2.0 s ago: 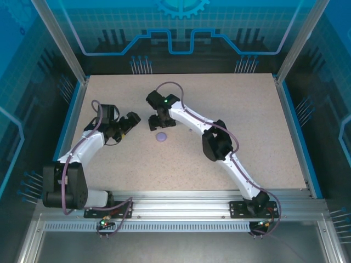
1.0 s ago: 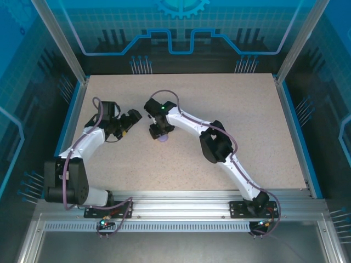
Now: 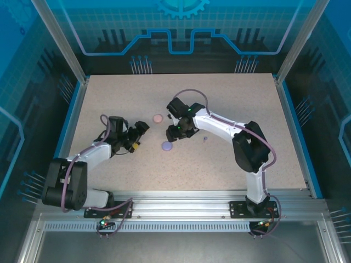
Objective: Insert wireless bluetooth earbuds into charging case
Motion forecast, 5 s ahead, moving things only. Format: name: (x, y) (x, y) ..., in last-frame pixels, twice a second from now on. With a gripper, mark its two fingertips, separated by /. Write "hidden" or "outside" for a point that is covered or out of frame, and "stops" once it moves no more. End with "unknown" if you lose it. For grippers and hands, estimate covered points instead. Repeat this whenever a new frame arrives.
robot's left gripper: (138, 140)/(148, 128) (156, 147)/(165, 138) (158, 148)/(165, 140) (160, 148)/(167, 142) (163, 147)/(168, 142) (164, 146)/(168, 141) (164, 146)/(168, 142) (165, 146)/(169, 143) (166, 145)/(170, 142) (164, 144)/(167, 142) (164, 144)/(167, 142)
robot's right gripper: (171, 136)/(181, 134) (173, 138)/(179, 138) (173, 141)/(179, 141) (173, 142)/(178, 142) (174, 142)/(179, 142) (174, 142)/(180, 142) (174, 142)/(179, 142) (174, 142)/(179, 142) (174, 142)/(179, 142) (174, 142)/(179, 142) (173, 135)/(178, 135)

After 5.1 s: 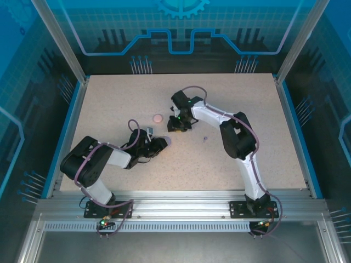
robot's left gripper: (164, 144)/(167, 142) (164, 144)/(167, 142) (164, 143)/(167, 141) (164, 144)/(168, 141) (165, 143)/(168, 140) (155, 138)/(166, 131) (140, 130)/(151, 122) (142, 135)/(154, 124) (137, 134)/(148, 123) (139, 135)/(150, 123) (144, 134)/(153, 122)
robot's right gripper: (171, 129)/(176, 129) (166, 130)/(170, 130) (166, 133)/(171, 132) (167, 135)/(170, 134) (166, 135)/(170, 134) (169, 128)/(179, 129) (172, 137)/(184, 137) (163, 140)/(180, 137) (164, 141)/(175, 139) (166, 144)/(174, 140) (163, 145)/(174, 140)

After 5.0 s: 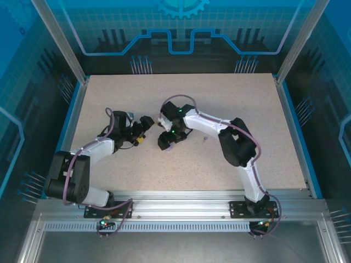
robot's left gripper: (143, 134)/(153, 122) (152, 141)/(162, 132) (159, 145)/(166, 139) (161, 146)/(167, 141) (163, 145)/(168, 141) (165, 144)/(169, 141) (168, 142)/(172, 140) (169, 142)/(173, 139) (169, 146)/(173, 144) stops
robot's right gripper: (163, 145)/(174, 141) (173, 140)/(182, 139) (174, 143)/(181, 143) (174, 143)/(180, 143) (175, 143)/(181, 143) (176, 142)/(183, 142) stops

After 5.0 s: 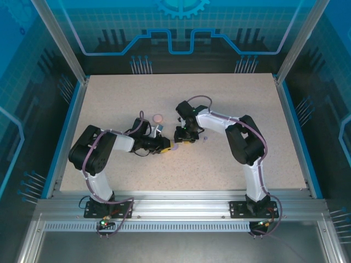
round purple charging case: (173, 146) (175, 136) (176, 131) (175, 133) (165, 143) (167, 140) (167, 140) (166, 140) (168, 141) (171, 141) (172, 141)
robot's left gripper: (171, 147)/(173, 145) (173, 137)/(174, 136) (174, 132)/(175, 131) (174, 132)/(176, 131) (175, 130)/(176, 130) (156, 129)/(167, 123) (148, 132)/(159, 122) (156, 135)/(167, 125) (163, 138)/(174, 128) (159, 135)/(170, 124) (141, 131)/(151, 118)
robot's right gripper: (178, 140)/(185, 140) (181, 122)/(195, 126) (180, 127)/(192, 130) (179, 126)/(190, 130) (183, 130)/(194, 134) (181, 132)/(193, 136) (172, 133)/(185, 135) (176, 137)/(184, 138) (177, 137)/(185, 138) (176, 138)/(187, 140) (164, 137)/(179, 135)

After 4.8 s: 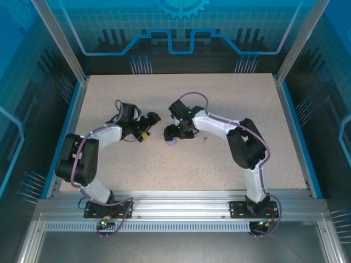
round purple charging case: (172, 141) (172, 141) (171, 141) (175, 139) (172, 132) (168, 125) (166, 125) (166, 126) (165, 130) (163, 135) hidden
robot's left gripper: (148, 132)/(159, 120) (140, 131)/(151, 119) (141, 133)/(151, 120) (143, 134)/(152, 121) (156, 138)/(157, 120) (165, 133)/(162, 115) (170, 129)/(167, 113) (170, 127)/(169, 118) (169, 130)/(168, 121) (162, 136)/(163, 128) (152, 133)/(160, 129)
robot's right gripper: (168, 136)/(183, 135) (164, 139)/(177, 136) (166, 141)/(175, 138) (170, 137)/(178, 137) (169, 119)/(174, 120) (167, 120)/(172, 120) (166, 124)/(170, 124) (166, 123)/(170, 123) (165, 125)/(172, 126) (177, 125)/(187, 128) (189, 127)/(200, 130)

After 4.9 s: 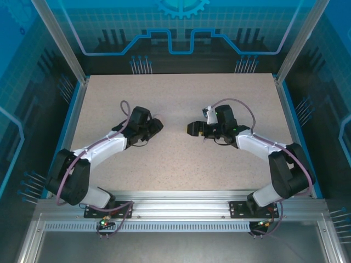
robot's left gripper: (152, 130)/(159, 125) (155, 140)/(164, 140) (156, 144)/(166, 145) (152, 136)/(171, 132) (134, 132)/(147, 120) (130, 139)/(140, 125) (130, 139)/(140, 124) (127, 138)/(136, 123) (126, 138)/(135, 123) (127, 139)/(135, 123) (130, 137)/(138, 123)
robot's right gripper: (188, 126)/(199, 129) (191, 127)/(202, 130) (192, 129)/(203, 132) (196, 131)/(209, 135) (169, 137)/(183, 137) (153, 143)/(166, 140) (154, 158)/(166, 154) (154, 142)/(169, 138) (155, 148)/(169, 145) (157, 150)/(167, 149) (164, 147)/(172, 146)

